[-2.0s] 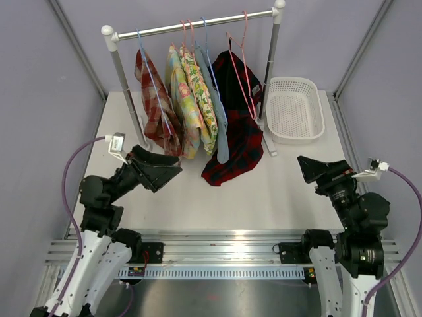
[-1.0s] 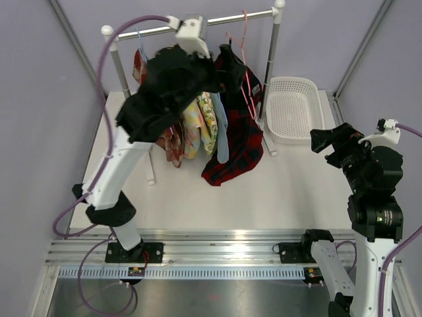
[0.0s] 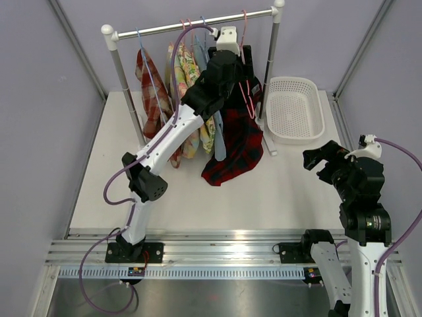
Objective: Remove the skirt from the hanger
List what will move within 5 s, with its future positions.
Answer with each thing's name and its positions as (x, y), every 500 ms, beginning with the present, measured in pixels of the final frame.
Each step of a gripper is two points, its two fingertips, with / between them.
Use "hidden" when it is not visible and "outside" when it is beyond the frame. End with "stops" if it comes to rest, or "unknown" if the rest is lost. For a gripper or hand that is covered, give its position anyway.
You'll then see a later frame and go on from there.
red and black plaid skirt: (237, 125) (237, 125) (239, 119) (231, 119) (230, 121) (228, 129) (211, 177) (219, 140) (224, 184) (265, 168) (302, 101)
blue denim skirt: (212, 102) (210, 104) (207, 110) (199, 109) (200, 109) (200, 109) (199, 109) (202, 105) (210, 101) stops
lemon print skirt: (198, 98) (197, 99) (193, 101) (188, 100) (189, 100) (191, 101) (191, 99) (189, 98) (197, 97) stops
pink wire hanger: (242, 69) (240, 67) (231, 63) (227, 63) (225, 66) (222, 68) (230, 82) (218, 77) (201, 141) (184, 180) (182, 186)
pink wire hanger: (196, 73) (193, 73) (190, 73) (188, 73) (187, 73) (188, 73) (187, 73) (188, 73) stops
robot's left gripper: (230, 63)/(250, 62) (243, 65)/(243, 65) (236, 54)/(236, 54) (231, 52)/(231, 52) (231, 58)/(231, 58) (224, 62)/(224, 62) (233, 77)/(233, 77) (220, 63)/(220, 63) (209, 142)/(209, 142) (182, 175)/(182, 175) (185, 179)/(185, 179)
robot's right gripper: (305, 151)/(327, 162) (306, 153)/(327, 164) (297, 103)/(318, 109) (227, 130)/(253, 126) (217, 138)/(233, 135) (215, 146)/(215, 146) (207, 166)/(207, 166) (216, 194)/(216, 194) (247, 157)/(248, 157) (279, 136)/(279, 136) (374, 23)/(374, 23)

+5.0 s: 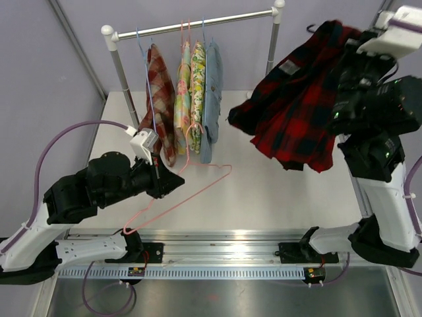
red and black plaid skirt: (300, 102) (326, 86) (306, 99) stops
blue denim skirt: (212, 100) (212, 102) (212, 102) (211, 104) (211, 104) (211, 104) (212, 104) (212, 104) (212, 103) (212, 102) (208, 109)
pink wire hanger: (181, 187) (187, 173) (214, 131) (219, 75) (239, 57) (244, 64) (245, 64) (246, 64) (247, 63) (248, 63) (244, 63)
robot's left gripper: (185, 180)/(185, 180) (190, 169)/(190, 169) (215, 132)/(215, 132) (223, 72)/(223, 72) (243, 53)/(243, 53) (245, 67)/(249, 66) (215, 55)/(237, 54) (204, 72)/(222, 71) (202, 77)/(219, 75) (210, 80)/(210, 80) (207, 73)/(207, 73)
robot's right gripper: (357, 38)/(357, 38) (347, 9)/(347, 9) (300, 67)/(309, 69) (280, 131)/(301, 139) (283, 142)/(306, 149) (283, 147)/(305, 154) (286, 152)/(308, 158) (289, 159)/(311, 165) (289, 160)/(311, 167) (289, 160)/(311, 166) (278, 125)/(301, 127)

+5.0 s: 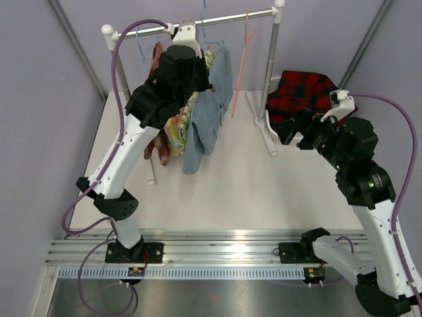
blue denim skirt: (208, 109) (206, 109) (205, 112) (204, 114) (214, 122) (202, 133) (208, 135) (298, 145) (332, 125) (349, 114) (300, 183)
lemon print skirt: (194, 100) (193, 100) (194, 100) (193, 99) (198, 99) (198, 100) (200, 101) (204, 103) (204, 99) (207, 98) (206, 94)
pastel floral skirt: (181, 102) (180, 102) (182, 102) (181, 102) (182, 101) (183, 99) (185, 98) (189, 98) (187, 100) (188, 101) (184, 98)
blue wire hanger: (204, 65) (204, 65) (201, 70) (195, 68) (192, 69) (176, 65) (170, 65) (181, 72) (205, 81) (209, 89) (208, 106)
pink wire hanger: (191, 72) (191, 72) (190, 72) (189, 72) (191, 72) (191, 70) (194, 69) (197, 72) (199, 71) (203, 71) (204, 69)
robot's left gripper: (207, 72)/(207, 72) (208, 70)/(208, 70) (206, 77)/(206, 77) (199, 78)/(199, 78) (191, 75)/(191, 75) (177, 65)/(177, 65) (169, 67)/(169, 67) (182, 74)/(182, 74) (205, 89)/(205, 89) (206, 99)/(206, 99) (207, 113)/(207, 113)
robot's right gripper: (275, 124)/(297, 125) (207, 151)/(235, 141) (194, 143)/(221, 134) (204, 139)/(204, 139) (232, 181)/(232, 181) (221, 216)/(221, 216) (269, 164)/(270, 164) (354, 124)/(354, 124) (398, 64)/(398, 64) outside (259, 157)/(259, 157)

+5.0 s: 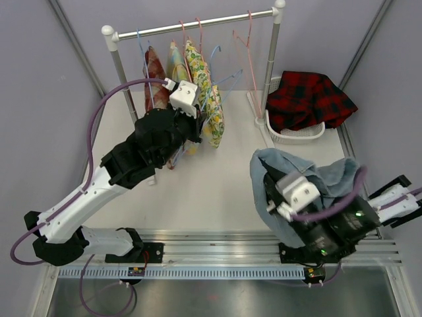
blue denim skirt: (297, 188) (243, 173) (309, 112) (310, 105) (293, 112) (289, 114) stops
lemon print skirt: (206, 94) (205, 92) (206, 88) (210, 91) (215, 96) (209, 97) (209, 99) stops
pink wire hanger: (247, 64) (244, 60) (237, 54) (236, 52) (236, 50) (220, 37) (235, 46) (230, 63) (228, 62) (234, 66) (235, 68)
blue wire hanger: (208, 107) (212, 109) (216, 109) (217, 90) (217, 66) (223, 57) (232, 62) (232, 65) (234, 65) (239, 67) (239, 68)
robot's left gripper: (207, 114)/(207, 114) (207, 119)/(207, 119) (210, 117)/(210, 117) (214, 104)/(214, 104) (226, 72)/(226, 72) (221, 65)/(221, 65) (232, 75)/(233, 75) (226, 82)/(252, 84) (179, 78)/(206, 77) (191, 82)/(214, 82) (206, 84)/(215, 84)
robot's right gripper: (255, 158)/(255, 158) (256, 134)/(257, 134) (321, 55)/(321, 55) (317, 46)/(326, 48) (311, 100)/(336, 110) (306, 125)/(330, 136) (301, 127)/(325, 137) (303, 131)/(327, 141) (307, 140)/(331, 151) (311, 148)/(335, 159) (313, 150)/(338, 161)

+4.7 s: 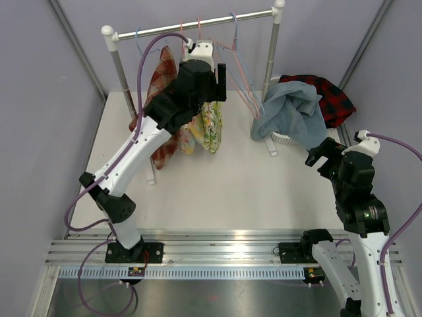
lemon print skirt: (210, 99) (210, 102) (214, 123) (221, 167) (221, 167) (219, 166) (239, 172) (286, 183) (315, 122) (312, 106) (310, 101)
pink wire hanger: (202, 70) (206, 70) (207, 68) (202, 65) (194, 79) (186, 85) (184, 87) (190, 82) (201, 56) (202, 61) (204, 65)
robot's left gripper: (200, 84)/(222, 85) (207, 84)/(207, 84) (212, 78)/(212, 78) (205, 72)/(205, 72) (196, 91)/(196, 91) (190, 95)/(190, 95) (182, 97)/(182, 97) (192, 92)/(192, 92) (204, 67)/(204, 67) (201, 72)/(201, 72) (196, 74)/(208, 73)
robot's right gripper: (312, 150)/(337, 161) (313, 150)/(338, 161) (306, 128)/(333, 134) (240, 133)/(265, 126) (218, 191)/(240, 184) (208, 193)/(228, 187) (226, 195)/(226, 195) (302, 122)/(302, 122) (345, 80)/(345, 80) (338, 33)/(339, 33) (293, 98)/(313, 105)

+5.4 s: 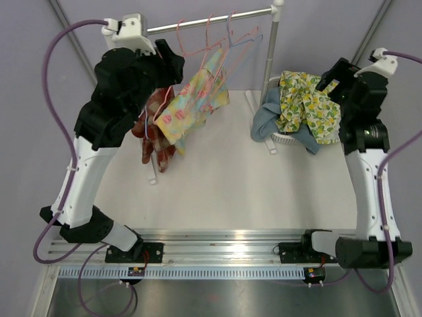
pastel floral skirt: (193, 104) (189, 96) (187, 93) (183, 90) (181, 92) (178, 91) (178, 98) (207, 126) (274, 165) (294, 103) (289, 78)
pink wire hanger: (208, 67) (207, 66) (208, 67) (210, 67) (214, 67) (213, 67) (215, 67) (214, 66) (218, 65) (218, 65) (214, 67)
pink wire hanger: (185, 73) (183, 70) (178, 67) (171, 61) (164, 65) (163, 69) (160, 72) (160, 76) (161, 84) (161, 101) (166, 101)
robot's left gripper: (168, 61)/(184, 59) (168, 73)/(183, 72) (185, 77)/(185, 77) (181, 70)/(181, 70) (174, 73)/(174, 73) (169, 74)/(169, 74) (166, 76)/(166, 76) (165, 80)/(165, 80) (162, 81)/(162, 81) (161, 107)/(161, 107) (169, 103)/(169, 103)
robot's right gripper: (324, 75)/(349, 88) (312, 121)/(336, 132) (314, 125)/(338, 136) (264, 121)/(288, 119) (172, 148)/(198, 132) (164, 146)/(189, 130) (175, 138)/(175, 137) (278, 143)/(278, 143) (307, 129)/(307, 129) (350, 56)/(350, 56) (325, 41)/(325, 41)

